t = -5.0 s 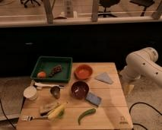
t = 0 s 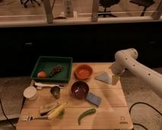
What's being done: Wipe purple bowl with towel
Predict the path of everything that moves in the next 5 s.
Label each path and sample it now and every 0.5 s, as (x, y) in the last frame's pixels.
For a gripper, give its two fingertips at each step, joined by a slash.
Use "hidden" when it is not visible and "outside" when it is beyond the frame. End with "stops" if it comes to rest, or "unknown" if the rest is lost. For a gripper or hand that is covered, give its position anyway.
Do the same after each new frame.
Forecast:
robot's right gripper: (113, 85)/(110, 71) (113, 85)/(109, 71) (112, 85)/(108, 71) (112, 85)/(108, 71) (112, 85)/(107, 72) (112, 86)/(107, 73) (112, 86)/(107, 73) (112, 87)/(107, 74) (112, 87)/(107, 75) stops

